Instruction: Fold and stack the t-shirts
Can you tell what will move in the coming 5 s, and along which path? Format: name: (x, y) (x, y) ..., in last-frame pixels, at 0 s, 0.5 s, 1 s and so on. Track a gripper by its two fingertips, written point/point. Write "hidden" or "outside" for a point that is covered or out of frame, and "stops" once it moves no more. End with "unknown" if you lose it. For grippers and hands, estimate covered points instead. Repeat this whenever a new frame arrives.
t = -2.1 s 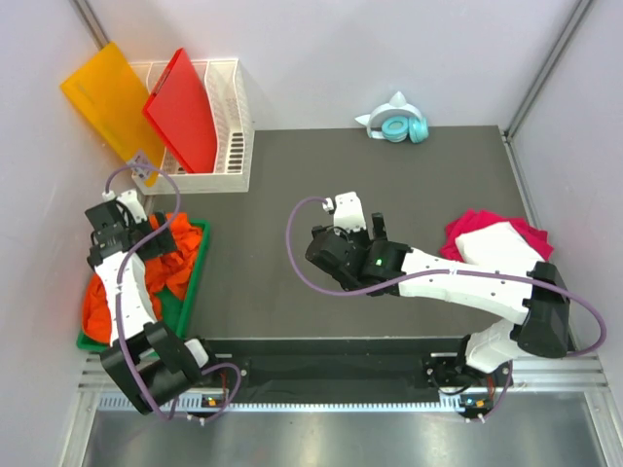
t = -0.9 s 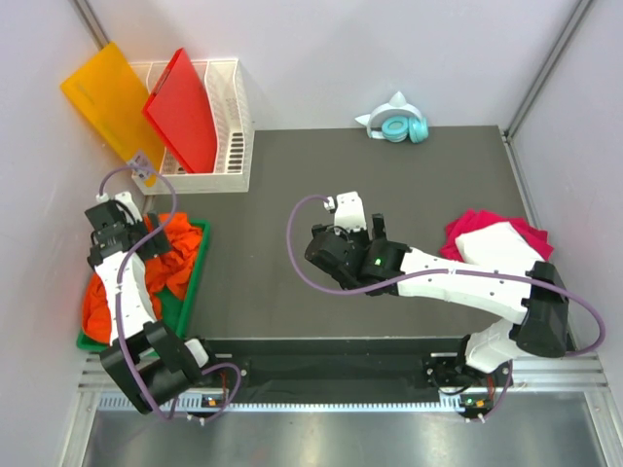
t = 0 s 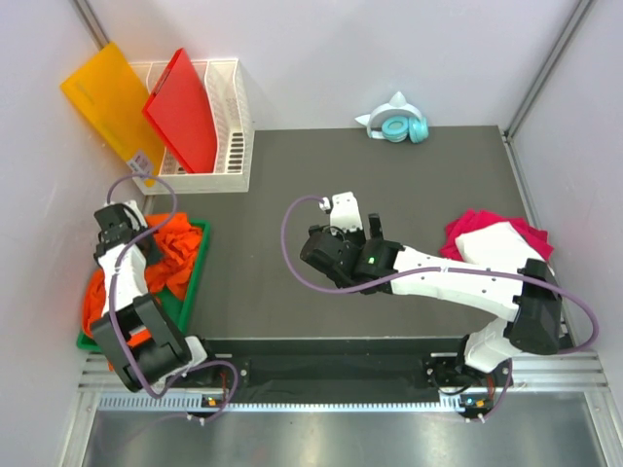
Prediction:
orange t-shirt: (164, 256) (187, 241) (225, 216) (267, 201) (280, 244) (278, 250) stops
robot's left gripper: (156, 261)/(156, 261) (166, 163)/(166, 163) (243, 136)/(243, 136) (257, 127)/(257, 127) (306, 188)/(306, 188) (318, 210)/(318, 210) (308, 207)/(329, 226) (240, 196)/(267, 202) (237, 211)/(263, 220) (264, 222)/(283, 230) (284, 202)/(302, 210)
robot's right gripper: (332, 243)/(370, 235) (331, 244)/(368, 236) (347, 231)/(387, 229) (354, 238)/(395, 238) (357, 243)/(397, 243) (358, 247)/(397, 248) (353, 252)/(392, 251) (345, 251)/(383, 248) (321, 233)/(356, 229) (322, 222)/(353, 220) (336, 227)/(368, 226)

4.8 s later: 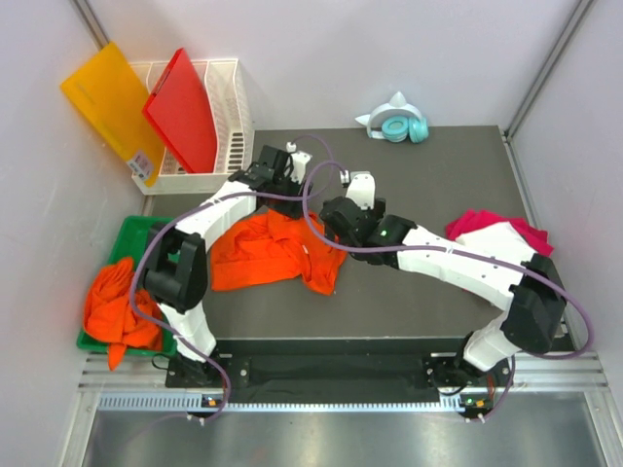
orange t-shirt: (276, 249) (276, 249) (276, 249) (276, 249) (276, 249) (276, 249) (276, 249) (276, 249) (276, 249) (277, 245) (279, 231)
robot's left gripper: (284, 207)/(302, 215) (286, 208)/(302, 215) (282, 219)/(297, 225) (282, 219)/(294, 224) (286, 217)/(290, 218) (278, 214)/(292, 219) (281, 207)/(293, 211) (285, 210)/(292, 213) (285, 207)/(293, 210) (289, 205)/(289, 205) (283, 150)/(283, 150)
robot's right gripper: (335, 227)/(367, 225) (336, 228)/(368, 226) (338, 232)/(370, 231) (340, 237)/(372, 236) (340, 238)/(372, 237) (340, 239)/(371, 237) (340, 239)/(371, 238) (339, 240)/(371, 239) (339, 245)/(369, 243) stops

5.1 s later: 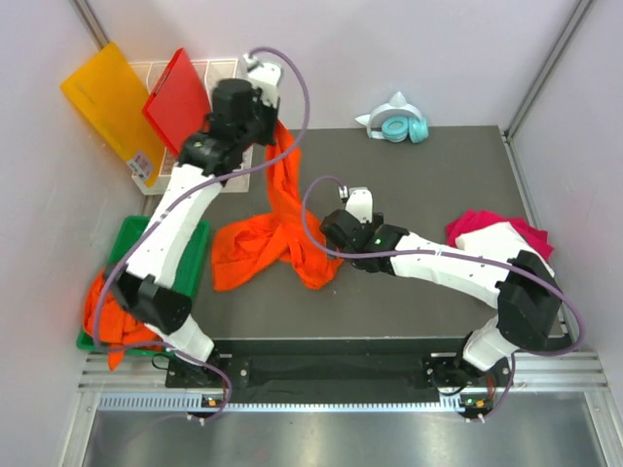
orange t-shirt: (279, 229) (263, 192) (279, 212) (272, 225) (271, 230) (271, 237) (270, 268) (270, 289) stops
robot's left gripper: (274, 124)/(274, 124) (237, 78)/(237, 78) (267, 112)/(267, 112) (242, 150)/(242, 150) (238, 165)/(238, 165) (235, 174)/(235, 174) (216, 205)/(216, 205) (205, 220)/(205, 220) (205, 219)/(205, 219) (211, 221)/(211, 221) (213, 222)/(213, 222)
robot's right gripper: (336, 244)/(366, 242) (330, 236)/(361, 232) (352, 211)/(381, 213) (334, 199)/(360, 203) (318, 228)/(341, 230) (325, 245)/(325, 245) (306, 309)/(306, 309) (288, 338)/(295, 332) (293, 240)/(320, 232) (284, 253)/(303, 245) (278, 262)/(294, 255)

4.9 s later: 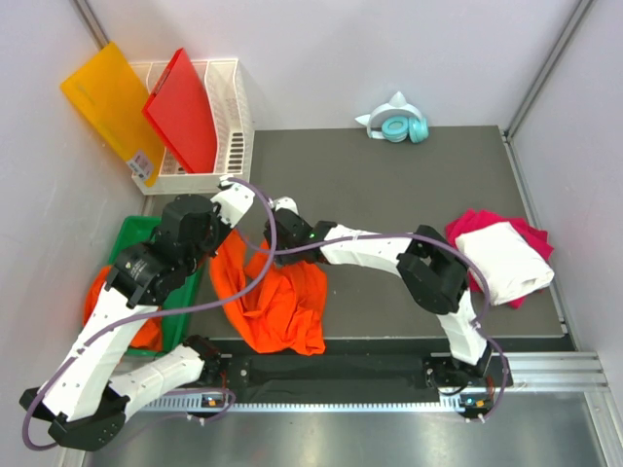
orange t-shirt: (272, 291) (273, 291) (306, 247) (321, 229) (306, 246) (312, 266) (320, 270) stops
robot's left gripper: (213, 222)/(213, 222) (214, 222)/(214, 222) (222, 203)/(222, 203) (202, 176)/(202, 176) (214, 194)/(214, 194) (215, 218)/(215, 218) (217, 221)/(217, 221) stops
robot's right gripper: (278, 259)/(294, 252) (292, 255)/(292, 255) (403, 145)/(403, 145) (417, 235)/(417, 235) (386, 268)/(386, 268) (363, 295)/(379, 296) (368, 249)/(388, 251) (363, 265)/(382, 265) (357, 271)/(372, 270) (367, 275)/(367, 275) (381, 246)/(381, 246)

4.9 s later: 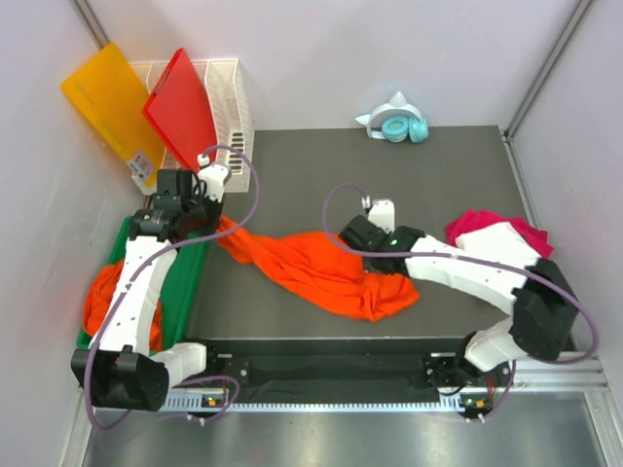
orange t-shirt: (320, 270) (328, 240) (338, 239) (317, 247) (323, 261) (334, 274) (339, 278) stops
robot's left gripper: (218, 225)/(218, 225) (213, 203)/(213, 203) (185, 182)/(185, 182) (192, 183)/(192, 183) (208, 211)/(208, 211) (216, 231)/(216, 231) (219, 231)/(219, 231) (221, 229)/(221, 229) (219, 231)/(219, 231) (220, 234)/(220, 234) (223, 235)/(223, 235)
robot's right gripper: (377, 258)/(377, 258) (432, 200)/(432, 200) (477, 242)/(477, 242) (447, 273)/(447, 273) (427, 292)/(427, 292) (419, 289)/(432, 290) (393, 273)/(402, 273) (359, 253)/(376, 253) (359, 262)/(368, 261) (367, 264)/(367, 264) (365, 291)/(365, 291)

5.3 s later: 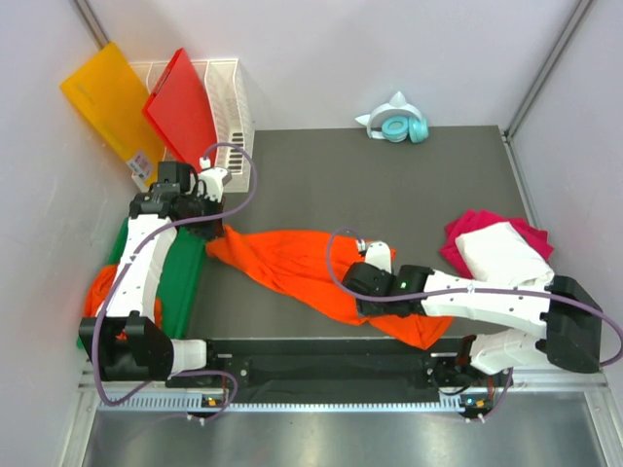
orange t-shirt: (338, 280) (338, 280) (338, 280) (338, 280) (338, 279) (339, 251) (333, 186) (338, 187) (333, 203) (328, 157) (326, 123)
robot's left gripper: (224, 235)/(224, 235) (224, 236)/(224, 236) (224, 238)/(224, 238) (224, 238)/(224, 238) (228, 238)/(228, 238) (219, 204)/(219, 204) (189, 110)/(189, 110) (130, 113)/(130, 113) (158, 100)/(158, 100) (164, 67)/(164, 67) (114, 118)/(114, 118)
robot's right gripper: (362, 306)/(378, 303) (359, 297)/(377, 295) (351, 296)/(370, 293) (350, 299)/(365, 296) (366, 298)/(366, 298) (387, 224)/(387, 224) (493, 139)/(493, 139) (562, 135)/(562, 135) (496, 126)/(496, 126) (522, 71)/(522, 71) (565, 130)/(565, 130)

